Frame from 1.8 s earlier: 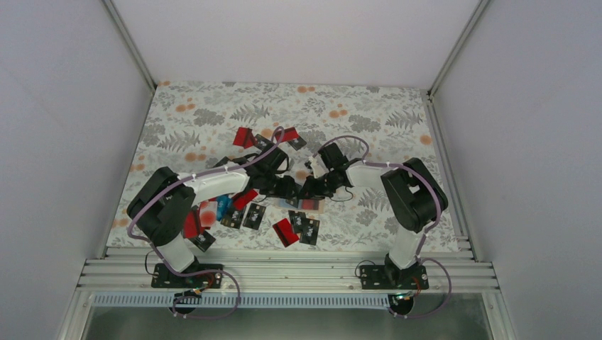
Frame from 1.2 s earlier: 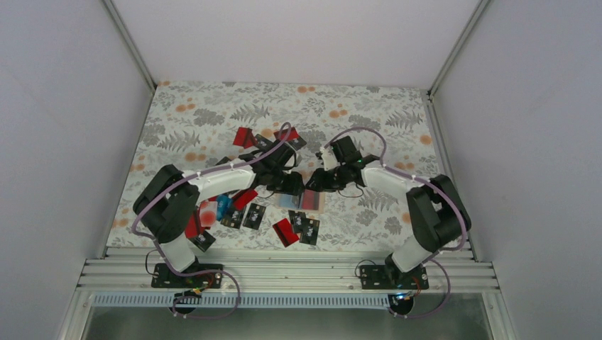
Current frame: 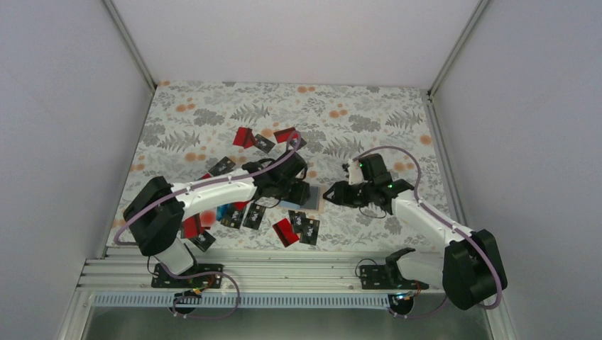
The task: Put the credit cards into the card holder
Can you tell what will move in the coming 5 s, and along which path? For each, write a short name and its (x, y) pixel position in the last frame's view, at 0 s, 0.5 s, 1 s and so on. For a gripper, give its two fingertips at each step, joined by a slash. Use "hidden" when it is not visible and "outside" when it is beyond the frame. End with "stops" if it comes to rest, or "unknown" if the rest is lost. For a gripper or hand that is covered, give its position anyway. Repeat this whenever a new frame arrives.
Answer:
red card with black stripe: (286, 232) (286, 232) (287, 235) (290, 243) (289, 243) (290, 244) (290, 243) (290, 242) (285, 235) (279, 209) (308, 147)
robot's left gripper: (296, 194)/(309, 197) (276, 214)/(291, 218) (284, 220)/(298, 225) (286, 227)/(301, 233) (282, 219)/(297, 225) (276, 223)/(291, 229) (273, 227)/(287, 232) (275, 227)/(289, 232) (272, 225)/(286, 230) (258, 195)/(275, 196) (264, 165)/(280, 164)
robot's right gripper: (324, 196)/(332, 198) (314, 221)/(323, 223) (314, 222)/(323, 223) (310, 242)/(321, 244) (299, 253)/(312, 259) (296, 248)/(306, 256) (294, 250)/(301, 255) (296, 251)/(299, 253) (292, 242)/(293, 243) (285, 222)/(286, 222) (312, 166)/(313, 166)

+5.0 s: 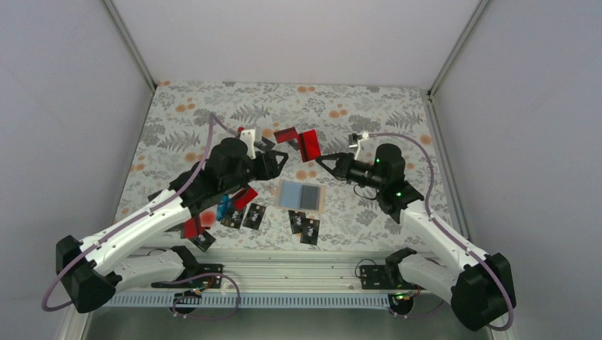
red card with black stripe: (309, 146) (310, 128) (309, 130) (310, 140) (311, 148) (313, 151) (312, 153) (319, 171) (317, 188) (306, 194) (305, 194)
robot's left gripper: (271, 156)/(286, 155) (296, 131)/(304, 132) (304, 128)/(304, 128) (305, 141)/(305, 141) (306, 148)/(306, 148) (307, 151)/(307, 151) (300, 153)/(304, 156) (276, 171)/(284, 172) (270, 186)/(278, 187) (271, 191)/(277, 192) (272, 193)/(278, 195)
robot's right gripper: (317, 158)/(318, 158) (321, 142)/(321, 142) (321, 142)/(321, 142) (319, 149)/(325, 143) (320, 154)/(321, 151) (318, 154)/(318, 153) (317, 157)/(317, 157) (322, 165)/(323, 165) (318, 188)/(319, 189) (307, 194)/(307, 195) (307, 193)/(308, 194)

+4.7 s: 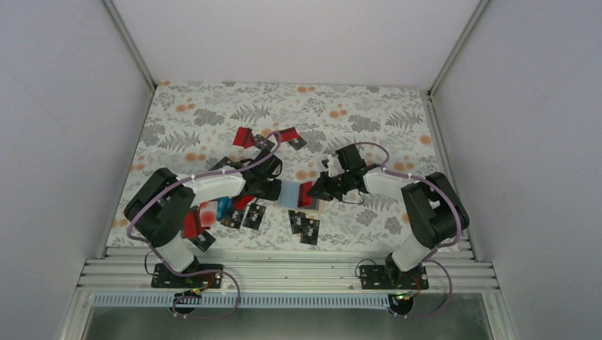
red card with black stripe: (305, 194) (306, 194) (307, 194) (307, 194) (305, 195) (303, 195) (302, 195) (300, 193) (297, 194) stops
robot's right gripper: (307, 194)/(308, 194) (307, 193)/(308, 194) (306, 195)/(307, 195) (309, 194)/(310, 194) (308, 196)/(309, 197) (305, 196)/(305, 196) (304, 196)/(304, 196) (302, 194)/(303, 194) (300, 194)/(301, 195) (296, 194)/(297, 194) (294, 194)/(294, 195)

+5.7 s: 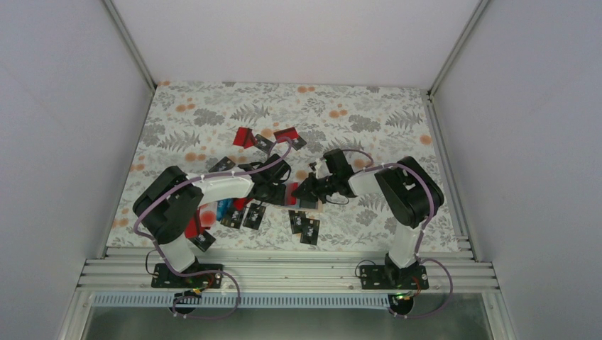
robot's left gripper: (273, 195)/(278, 197) (274, 195)/(279, 197) (272, 195)/(278, 197) (276, 186)/(286, 188) (280, 192)/(291, 194) (278, 200)/(291, 202) (279, 199)/(292, 201) (282, 200)/(295, 202) (285, 195)/(297, 197) (289, 195)/(295, 197) (293, 194)/(294, 194)
robot's right gripper: (292, 194)/(293, 195) (292, 193)/(299, 197) (292, 186)/(306, 191) stops

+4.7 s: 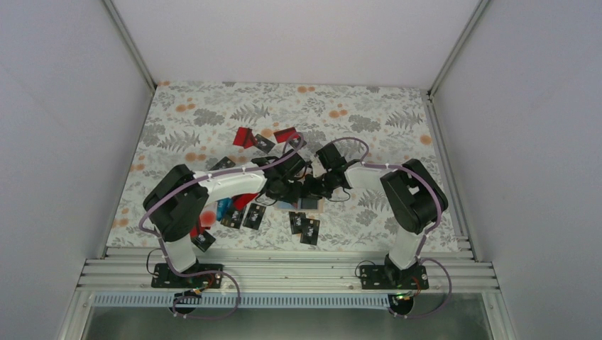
robot's left gripper: (291, 197)/(294, 197) (294, 193)/(295, 193) (301, 194)/(309, 197) (309, 192)/(326, 198) (293, 188)/(301, 190) (297, 196)/(304, 198) (297, 195)/(306, 197) (293, 186)/(306, 190) (281, 203)/(295, 207) (278, 211)/(292, 215) (278, 212)/(292, 216)
robot's right gripper: (298, 195)/(299, 196) (304, 184)/(308, 185) (327, 188)/(335, 189) (335, 184)/(345, 187) (324, 196)/(332, 200) (319, 193)/(323, 195) (314, 183)/(317, 184) (323, 191)/(328, 192) (311, 219)/(316, 219) (302, 226)/(307, 226) (302, 229)/(309, 228)

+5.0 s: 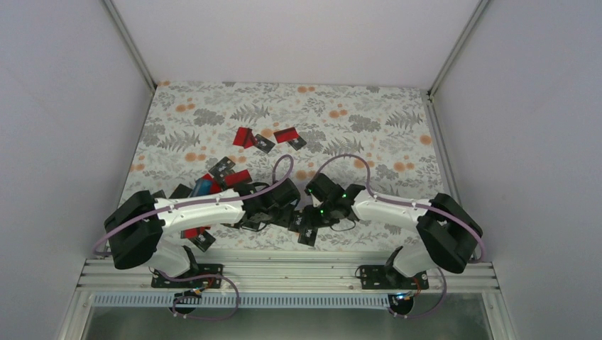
black VIP card: (309, 233) (309, 233) (308, 238) (308, 242) (308, 244) (309, 244) (309, 244) (310, 242) (315, 231) (321, 197) (308, 169)
black VIP card: (297, 221) (297, 222) (294, 231) (293, 234) (294, 235) (294, 235) (294, 235) (295, 234) (297, 231) (297, 226) (297, 225)
robot's left gripper: (277, 212)/(291, 216) (277, 210)/(292, 214) (276, 211)/(291, 215) (277, 211)/(291, 215) (285, 213)/(298, 218) (300, 218)/(310, 223) (300, 228)/(308, 232) (300, 232)/(308, 236) (298, 227)/(307, 231) (289, 192)/(300, 195) (284, 172)/(291, 175)
robot's right gripper: (303, 223)/(312, 222) (301, 215)/(311, 214) (293, 225)/(303, 224) (294, 229)/(304, 227) (307, 227)/(320, 227) (315, 255)/(328, 257) (311, 254)/(321, 257) (310, 255)/(315, 258) (316, 243)/(317, 244) (327, 214)/(328, 214) (313, 179)/(313, 179)

